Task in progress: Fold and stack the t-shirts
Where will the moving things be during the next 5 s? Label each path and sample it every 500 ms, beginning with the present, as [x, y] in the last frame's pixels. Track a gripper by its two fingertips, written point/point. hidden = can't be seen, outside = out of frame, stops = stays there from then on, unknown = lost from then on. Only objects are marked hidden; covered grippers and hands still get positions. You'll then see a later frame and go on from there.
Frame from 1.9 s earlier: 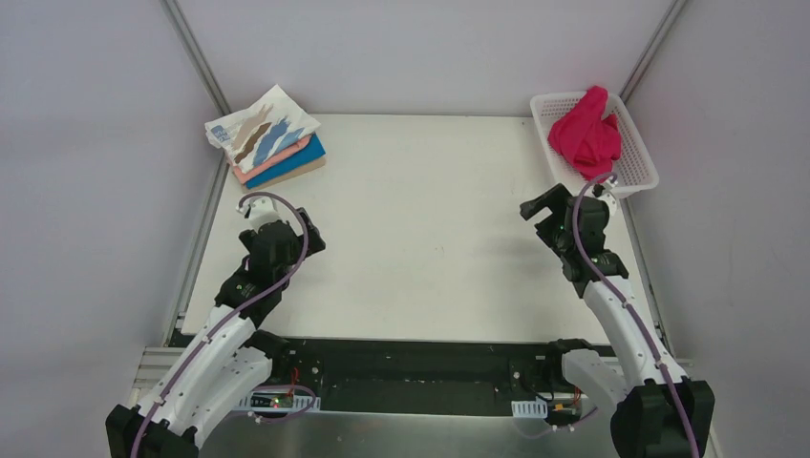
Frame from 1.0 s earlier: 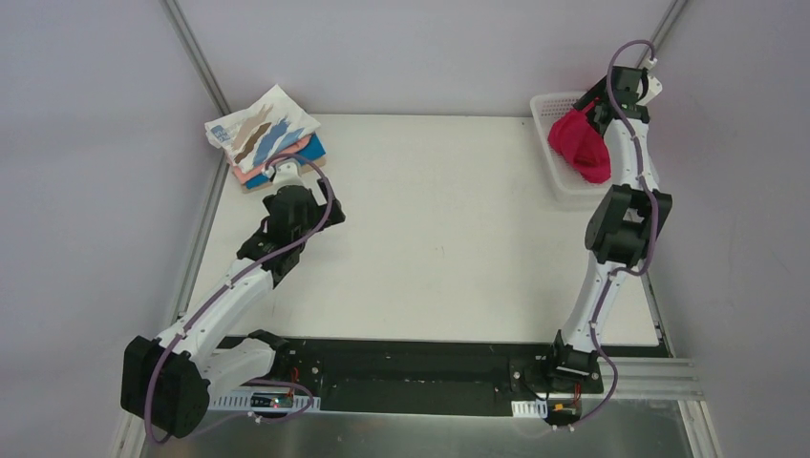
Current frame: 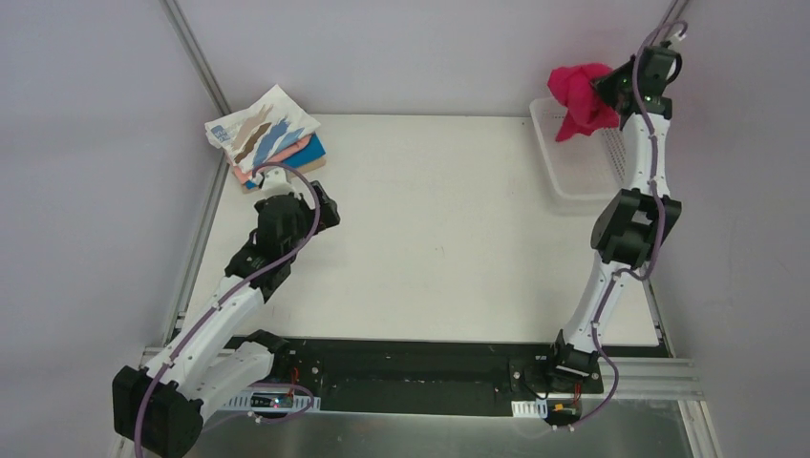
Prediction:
red t-shirt: [583, 99] [473, 71] [434, 201] [446, 243] [449, 247] [449, 247] [449, 247] [446, 247] [442, 238] [447, 203] [468, 179]
robot's left gripper: [297, 213]/[333, 202] [285, 239]/[319, 225] [279, 252]/[313, 236] [291, 258]/[326, 243] [333, 234]/[365, 222] [385, 214]/[407, 205] [409, 221]/[411, 220] [396, 215]/[397, 214] [388, 225]/[389, 225] [366, 163]/[367, 163] [327, 135]/[328, 136]
robot's right gripper: [593, 84]/[593, 84] [490, 57]/[491, 57] [426, 194]/[426, 194] [459, 219]/[492, 211] [475, 223]/[509, 232] [514, 235]/[542, 259] [498, 237]/[522, 261] [487, 241]/[508, 262] [485, 250]/[487, 252] [511, 176]/[511, 176] [540, 142]/[540, 143]

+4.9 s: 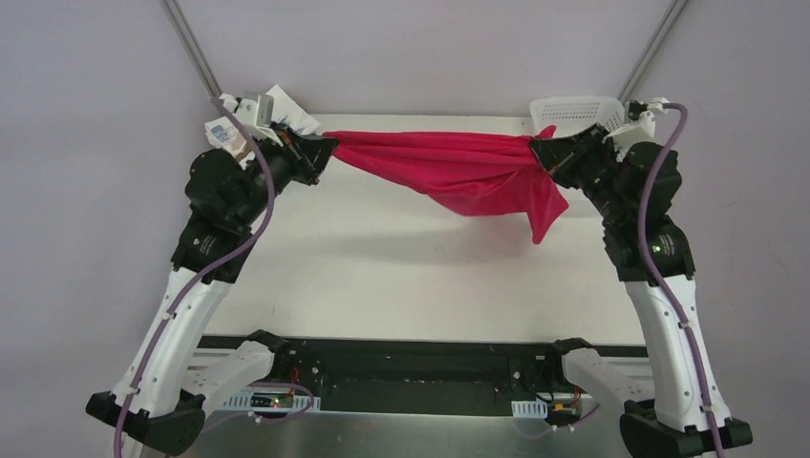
red t-shirt: [470, 172] [461, 207] [472, 184] [449, 158] [424, 169] [409, 209] [403, 223] [403, 225] [403, 227] [403, 232] [405, 240]
robot's left gripper: [333, 135]/[334, 135] [303, 152]/[304, 153] [317, 113]/[318, 113] [322, 60]/[323, 59] [271, 217]/[305, 203] [295, 213]/[328, 198] [353, 239]/[379, 228] [367, 242]/[380, 236] [370, 238]/[378, 234] [371, 237]/[378, 234] [373, 240]/[374, 240]
robot's right gripper: [535, 142]/[535, 142] [558, 163]/[559, 163] [547, 135]/[548, 135] [526, 86]/[527, 86] [444, 266]/[475, 275] [474, 213]/[508, 229] [454, 175]/[481, 192] [433, 185]/[457, 202] [435, 196]/[459, 213] [435, 205]/[459, 222] [435, 222]/[459, 239]

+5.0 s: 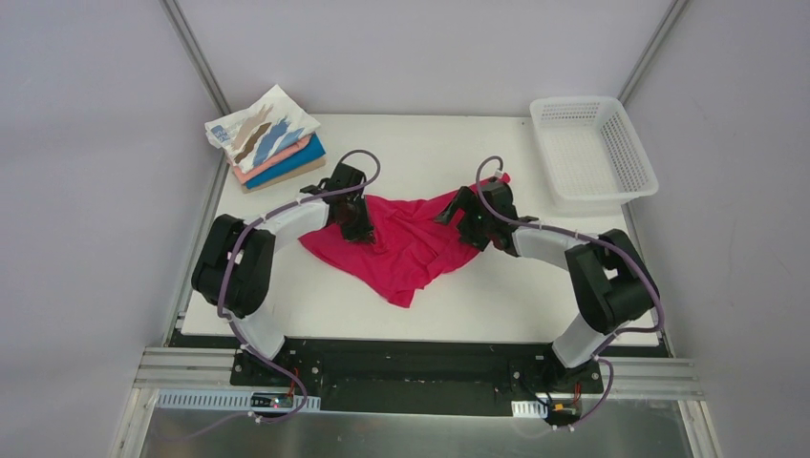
red t-shirt: [405, 239] [404, 257] [406, 263] [408, 263] [408, 263] [396, 242] [370, 224] [371, 258] [387, 281] [398, 282] [406, 282]
robot's left gripper: [373, 240]/[375, 240] [341, 227]/[342, 227] [312, 221]/[313, 221] [311, 222]/[312, 222] [311, 221]/[312, 221] [293, 189]/[294, 189] [203, 138]/[204, 138] [113, 176]/[114, 177] [300, 67]/[303, 67] [323, 153]/[357, 155] [306, 195]/[343, 186]
robot's right gripper: [435, 221]/[459, 238] [436, 264]/[464, 277] [497, 224]/[525, 247] [498, 206]/[523, 223] [500, 214]/[512, 220] [514, 188]/[514, 188] [559, 155]/[559, 155] [630, 177]/[630, 177] [565, 139]/[565, 139] [504, 169]/[535, 187] [481, 193]/[510, 208]

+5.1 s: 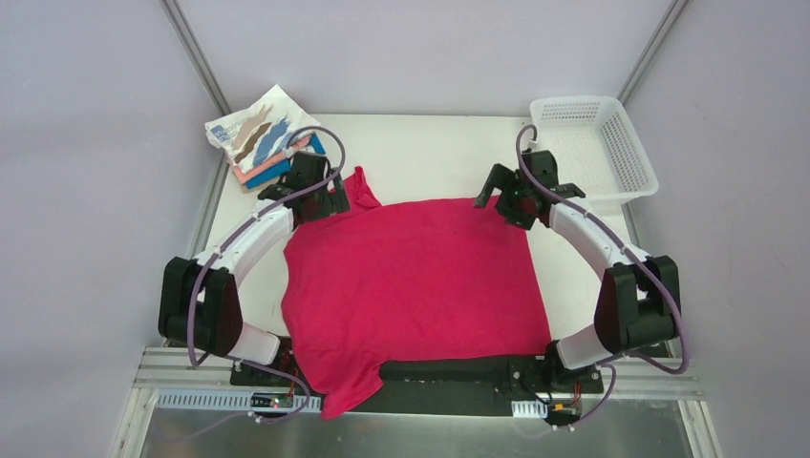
red t-shirt: [406, 282] [406, 274] [410, 253] [413, 232] [414, 228] [414, 228] [414, 236] stops
robot's left gripper: [308, 216]/[343, 206] [316, 229]/[348, 216] [327, 193]/[357, 181] [335, 172]/[363, 159] [334, 182]/[365, 171] [333, 252]/[366, 242] [327, 280]/[359, 266] [334, 234]/[366, 220] [358, 144]/[388, 132] [369, 152]/[395, 140] [385, 144]/[407, 130]
robot's right gripper: [475, 204]/[505, 219] [478, 215]/[507, 232] [487, 187]/[513, 205] [491, 166]/[517, 183] [483, 169]/[514, 184] [481, 244]/[512, 259] [486, 266]/[516, 285] [486, 250]/[517, 268] stops

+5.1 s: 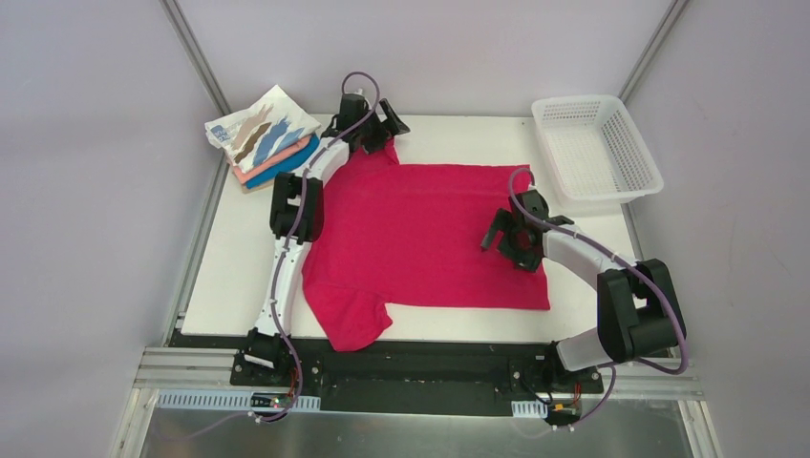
robot's left gripper: [388, 144]/[409, 129] [406, 143]/[432, 134] [375, 128]/[406, 123] [349, 154]/[375, 141] [346, 157]/[372, 146] [332, 159]/[360, 147] [331, 134]/[359, 122] [344, 153]/[374, 143] [325, 176]/[354, 163] [324, 186]/[353, 172] [322, 184]/[349, 169]
robot's right gripper: [485, 249]/[516, 265] [486, 248]/[517, 264] [486, 248]/[517, 264] [486, 248]/[517, 264] [486, 248]/[517, 264] [486, 248]/[517, 264] [486, 228]/[516, 246] [448, 165]/[475, 180] [380, 124]/[402, 138] [369, 136]/[391, 149] [397, 128]/[420, 141]

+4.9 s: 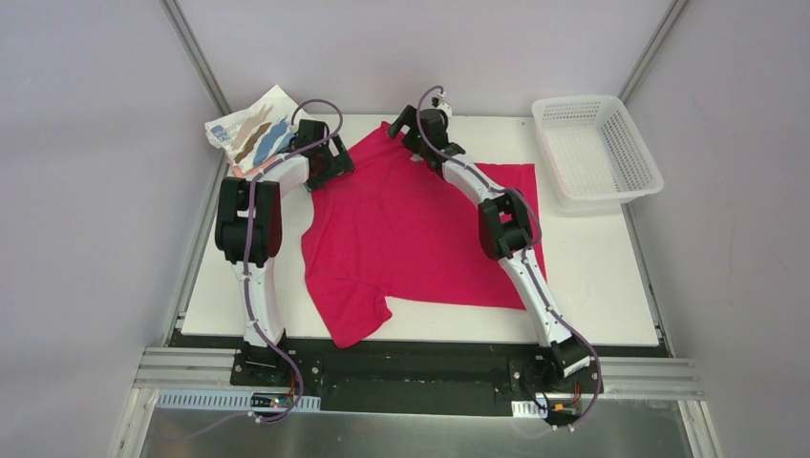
robot's left gripper: [322, 185]/[350, 170] [324, 183]/[352, 167] [345, 186]/[376, 175] [338, 261]/[374, 252] [329, 330]/[352, 326] [333, 341]/[347, 338] [344, 338]/[345, 337] [350, 334]/[351, 333] [349, 338]/[350, 337] [349, 333]/[351, 333] [341, 332]/[343, 331]
robot's right gripper: [390, 130]/[413, 143] [413, 125]/[438, 138] [457, 182]/[489, 194] [507, 248]/[539, 269] [519, 259]/[548, 283] [522, 263]/[551, 287] [532, 278]/[554, 306] [530, 297]/[536, 307] [529, 310]/[529, 310] [532, 309]/[532, 309] [541, 310]/[541, 310]

